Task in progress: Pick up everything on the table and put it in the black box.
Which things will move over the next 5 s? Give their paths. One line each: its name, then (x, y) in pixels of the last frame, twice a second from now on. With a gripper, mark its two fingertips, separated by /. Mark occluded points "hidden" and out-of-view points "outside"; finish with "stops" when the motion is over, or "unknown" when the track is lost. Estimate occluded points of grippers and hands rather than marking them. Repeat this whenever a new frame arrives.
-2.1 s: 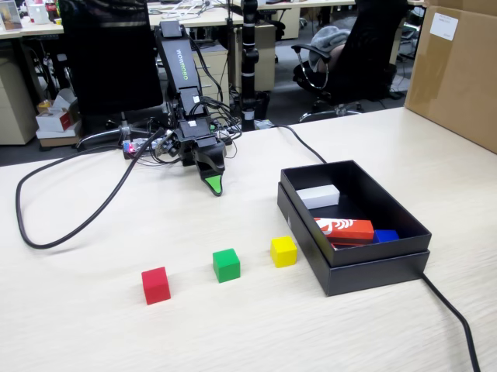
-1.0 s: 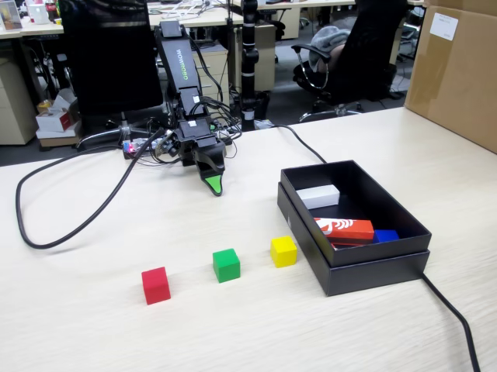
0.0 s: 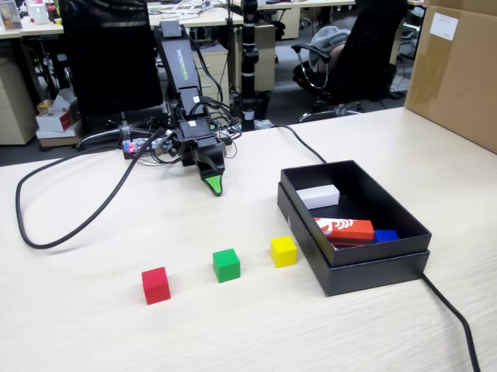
yellow cube: (283, 252) (283, 252) (283, 252) (283, 252) (283, 252) (283, 252) (283, 252) (281, 247) (278, 239) (276, 209) (302, 147)
black robot gripper: (218, 194)/(220, 172) (218, 194)/(220, 172) (228, 179)/(235, 176) (255, 202)/(267, 203) (282, 226)/(299, 231) (279, 235)/(293, 243) (278, 244)/(289, 253) (279, 244)/(287, 253) (278, 240)/(284, 249) (275, 210)/(282, 218) (294, 147)/(311, 151)

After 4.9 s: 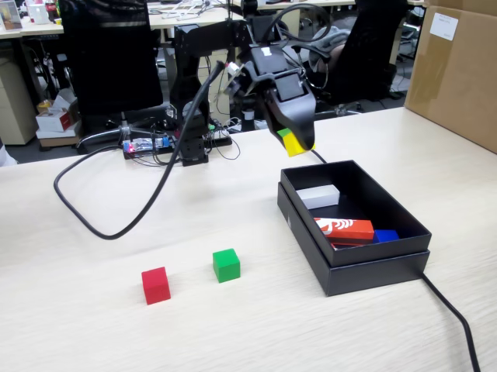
yellow cube: (298, 142) (316, 169) (335, 197) (349, 219) stops
green cube: (227, 265) (227, 265) (227, 265) (227, 265) (227, 265) (227, 265) (227, 265) (227, 265) (225, 262) (221, 253) (233, 243)
black robot gripper: (292, 143)/(308, 148) (302, 162)/(323, 161) (312, 182)/(338, 174) (314, 186)/(343, 172) (273, 164)/(295, 153) (234, 204)/(250, 207) (224, 242)/(237, 252) (223, 251)/(236, 264) (222, 255)/(233, 268) (220, 251)/(228, 262) (233, 240)/(241, 250)

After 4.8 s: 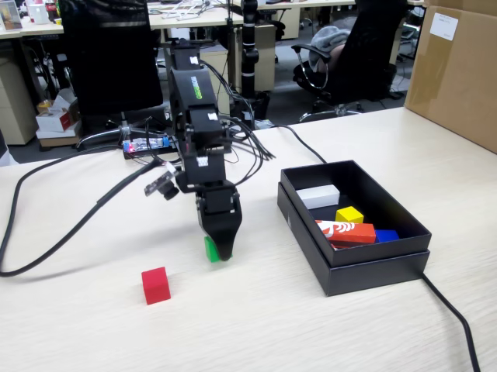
green cube: (218, 248) (255, 235) (291, 222) (328, 208) (330, 210) stops
black robot gripper: (219, 248)/(225, 259) (253, 229)/(264, 236) (287, 210)/(303, 213) (321, 191)/(342, 191) (295, 172)/(320, 153) (269, 152)/(298, 116) (196, 204)/(201, 205) (165, 239)/(160, 247) (145, 270)/(132, 277) (156, 270)/(151, 279) (159, 273)/(158, 281)

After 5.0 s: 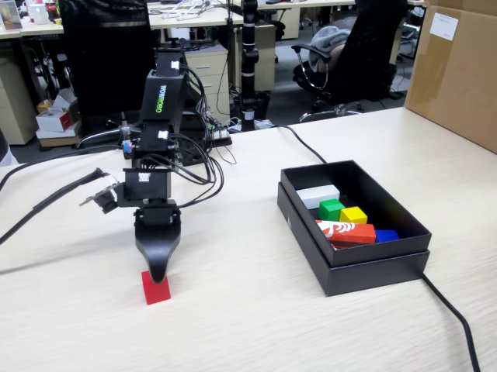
red cube: (156, 286) (156, 286) (155, 286) (153, 282) (192, 249) (307, 167) (332, 184) (329, 194) stops
black robot gripper: (159, 273)/(158, 281) (158, 275)/(157, 285) (156, 276)/(155, 287) (155, 271)/(152, 282) (190, 239)/(192, 246) (295, 161)/(311, 157) (322, 181)/(340, 182) (319, 180)/(346, 175) (295, 178)/(322, 167) (252, 190)/(269, 179) (217, 200)/(226, 189)

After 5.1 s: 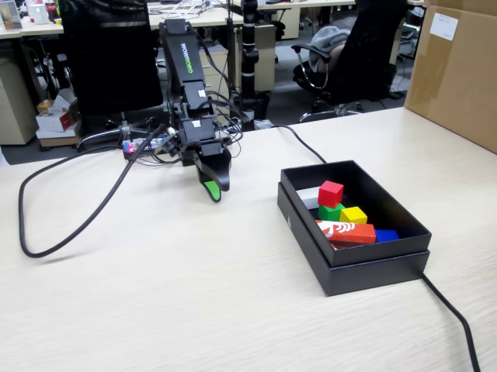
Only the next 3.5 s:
black robot gripper: (217, 201)/(225, 190) (219, 195)/(224, 173) (218, 194)/(221, 171) stops

